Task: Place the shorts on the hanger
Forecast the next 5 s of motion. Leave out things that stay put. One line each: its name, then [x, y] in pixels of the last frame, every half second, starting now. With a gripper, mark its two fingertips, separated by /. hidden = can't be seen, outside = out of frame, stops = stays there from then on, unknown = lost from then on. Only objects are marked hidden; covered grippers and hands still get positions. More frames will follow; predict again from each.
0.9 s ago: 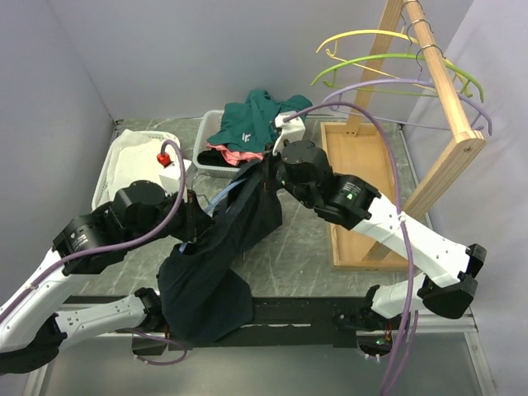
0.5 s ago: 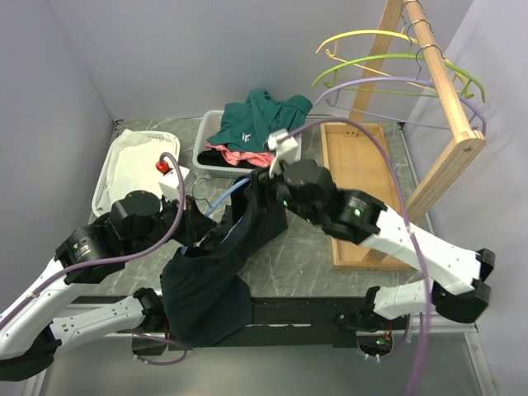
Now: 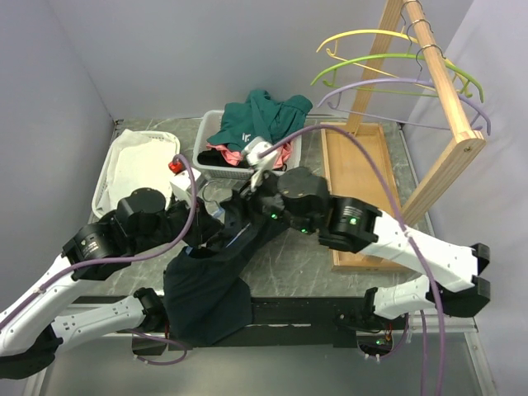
dark navy shorts: [221, 266] [221, 266] [221, 262] [232, 253] [240, 249] [247, 246] [253, 242] [255, 239] [264, 222] [289, 200] [326, 183]
light blue hanger: [229, 216] [233, 216] [237, 213] [249, 208] [258, 204] [265, 198] [272, 195] [272, 181] [287, 164] [319, 144] [361, 128]
robot's left gripper: [222, 224]/[224, 225] [224, 223]/[226, 225] [217, 208]/[232, 219] [192, 204]/[217, 222] [193, 222]/[214, 246] [219, 227]/[222, 230] [229, 223]/[231, 226] [233, 211]/[236, 214] [241, 196]/[243, 199] [262, 169]/[265, 173] [312, 138]/[314, 142]
robot's right gripper: [220, 204]/[231, 193] [213, 204]/[223, 195] [223, 196]/[223, 196] [240, 185]/[240, 185] [250, 181]/[250, 181] [255, 177]/[255, 177] [263, 172]/[263, 172] [262, 179]/[287, 165] [237, 276]/[255, 250] [216, 313]/[231, 287] [217, 318]/[233, 293]

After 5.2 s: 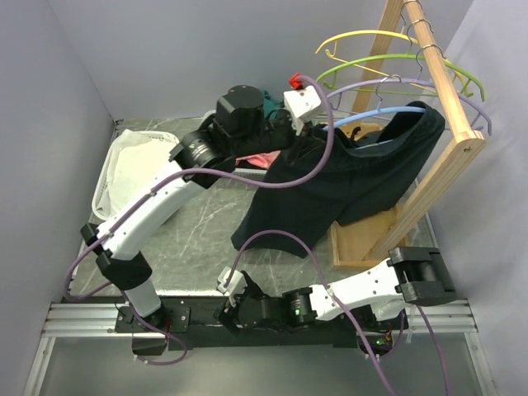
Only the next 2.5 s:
dark navy shorts: [340, 178] [365, 183] [381, 186] stops
light blue hanger: [376, 124] [408, 132] [428, 137] [431, 140] stops
robot's left gripper: [323, 138]/[325, 142] [359, 147]/[361, 152] [372, 149]/[374, 154] [365, 123]/[384, 159] [288, 124]/[319, 148] [227, 199]/[256, 205]
robot's right gripper: [218, 317]/[234, 293] [220, 316]/[236, 293] [221, 316]/[237, 293] [221, 313]/[238, 291] [227, 306]/[246, 285] [246, 268]/[268, 255]

